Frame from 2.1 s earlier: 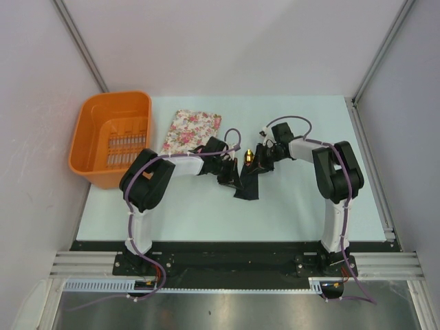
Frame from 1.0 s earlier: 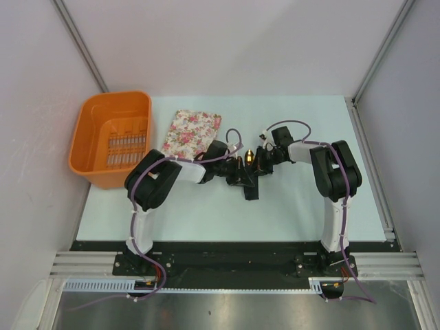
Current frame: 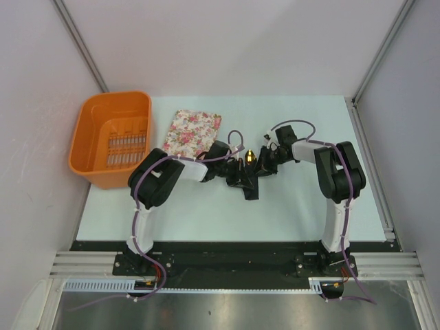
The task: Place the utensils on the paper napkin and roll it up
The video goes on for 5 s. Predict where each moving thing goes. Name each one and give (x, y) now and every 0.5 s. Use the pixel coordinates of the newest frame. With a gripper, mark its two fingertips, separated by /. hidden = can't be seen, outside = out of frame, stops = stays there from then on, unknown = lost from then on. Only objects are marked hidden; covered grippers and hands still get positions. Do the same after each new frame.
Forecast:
robot's right gripper: (251, 176)/(251, 176) (251, 177)/(251, 177) (251, 177)/(251, 177) (252, 175)/(253, 176) (257, 168)/(263, 172) (256, 174)/(260, 176) (258, 177)/(258, 177) (258, 177)/(258, 177) (256, 173)/(261, 175) (253, 170)/(261, 173) (251, 174)/(256, 175)

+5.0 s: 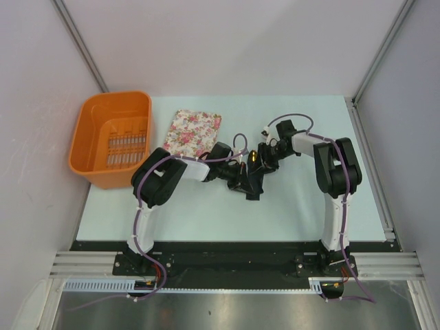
black paper napkin: (254, 179) (254, 179) (255, 175) (249, 165) (238, 159) (236, 158) (236, 158) (235, 158) (238, 162) stops
gold utensils: (253, 174) (253, 174) (254, 170) (247, 159) (236, 152) (234, 152) (234, 152) (232, 152) (233, 155) stops
robot's left gripper: (254, 193)/(254, 193) (254, 193)/(254, 193) (240, 176)/(247, 176) (224, 163)/(230, 167) (223, 156)/(230, 165) (231, 159)/(238, 165) (236, 166)/(242, 171) (242, 168)/(242, 168) (243, 172)/(243, 172) stops
robot's right gripper: (251, 174)/(255, 176) (254, 175)/(254, 175) (255, 171)/(255, 171) (249, 160)/(249, 160) (238, 152)/(238, 152) (235, 152)/(235, 152) (234, 151)/(234, 151) (233, 152)/(233, 152) (240, 149)/(248, 145) (249, 161)/(249, 161) (243, 163)/(246, 158)

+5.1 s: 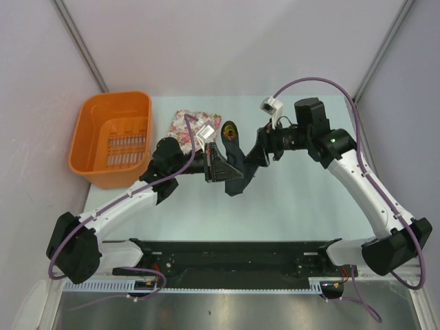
black paper napkin: (238, 163) (238, 161) (236, 155) (234, 149) (234, 147) (234, 145) (233, 143) (232, 143) (232, 144) (231, 146) (231, 150)
gold utensils: (232, 157) (231, 155) (230, 149) (227, 143) (227, 142) (226, 140) (224, 138) (223, 138) (222, 139) (223, 141) (223, 145)
robot's left gripper: (243, 174)/(243, 174) (243, 172)/(243, 172) (244, 166)/(244, 166) (243, 160)/(243, 160) (243, 159)/(243, 159) (243, 156)/(243, 156) (241, 152)/(241, 152) (238, 143)/(238, 146) (235, 137)/(235, 137) (235, 138)/(235, 138) (235, 143)/(235, 143)
robot's right gripper: (244, 161)/(253, 152) (247, 166)/(257, 155) (235, 178)/(240, 165) (231, 171)/(233, 164) (231, 169)/(232, 166) (230, 170)/(232, 163) (230, 164)/(230, 164) (230, 164)/(230, 164) (230, 167)/(230, 167) (237, 161)/(240, 155) (247, 155)/(248, 154)

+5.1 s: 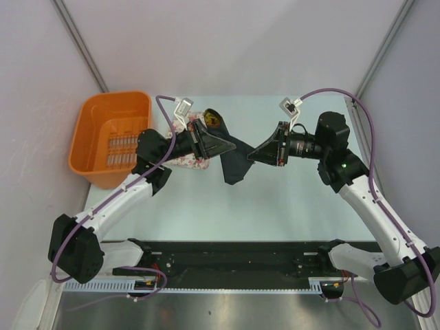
black paper napkin: (231, 151) (230, 155) (227, 154) (225, 152) (226, 147) (225, 144) (225, 143) (225, 143) (226, 139) (227, 129) (221, 131)
gold utensils: (223, 145) (223, 150) (222, 150) (221, 148) (221, 142) (221, 139) (221, 138) (221, 138) (223, 134) (225, 124) (219, 126)
robot's left gripper: (235, 144)/(235, 144) (235, 149)/(235, 149) (235, 150)/(235, 150) (235, 149)/(235, 149) (233, 140)/(233, 140) (232, 138)/(232, 138) (232, 137)/(232, 137) (233, 136)/(233, 136) (227, 135)/(230, 138) (221, 134)/(223, 137) (226, 134)/(226, 133)
robot's right gripper: (248, 155)/(248, 154) (250, 154)/(250, 154) (238, 157)/(238, 157) (227, 156)/(227, 156) (252, 136)/(257, 132) (231, 157)/(238, 148) (226, 159)/(235, 147) (226, 156)/(227, 154) (230, 150)/(230, 150) (225, 144)/(225, 144) (220, 146)/(220, 146)

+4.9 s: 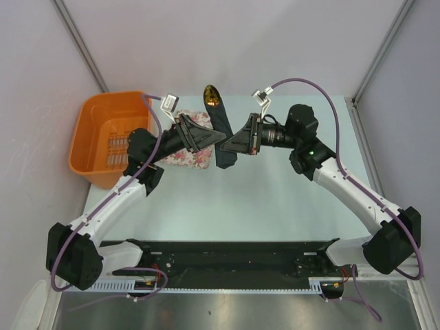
black paper napkin: (221, 131) (221, 131) (219, 133) (197, 125) (152, 108) (135, 118) (130, 128) (140, 133) (143, 136) (143, 138) (143, 140)
gold utensils: (219, 126) (219, 126) (217, 128) (196, 121) (151, 103) (134, 114) (130, 123) (140, 129) (143, 133) (143, 136) (143, 137)
robot's left gripper: (225, 134)/(225, 134) (226, 134)/(226, 134) (224, 137)/(224, 137) (205, 130)/(205, 130) (149, 109)/(149, 109) (123, 122)/(123, 122) (133, 134)/(133, 134) (150, 138)/(150, 138) (153, 143)/(153, 143) (149, 144)/(153, 142) (139, 141)/(149, 137)
robot's right gripper: (220, 146)/(220, 146) (219, 146)/(219, 146) (219, 150)/(222, 148) (225, 149)/(233, 142) (233, 149)/(243, 140) (248, 147)/(262, 138) (249, 151)/(263, 141) (257, 147)/(272, 138) (259, 138)/(275, 129) (258, 134)/(274, 125) (258, 133)/(274, 125)

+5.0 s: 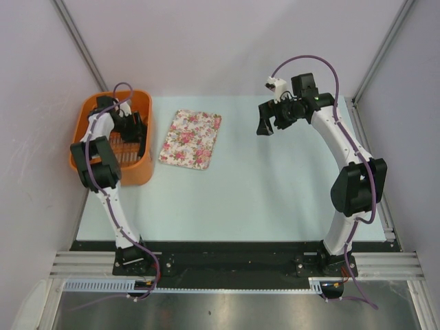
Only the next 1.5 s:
robot's left gripper: (140, 141)/(150, 137) (126, 131)/(144, 127) (127, 79)/(151, 82) (202, 137)/(220, 148)
robot's right gripper: (258, 133)/(274, 125) (258, 131)/(274, 123) (263, 123)/(280, 118) (280, 145)/(299, 142)

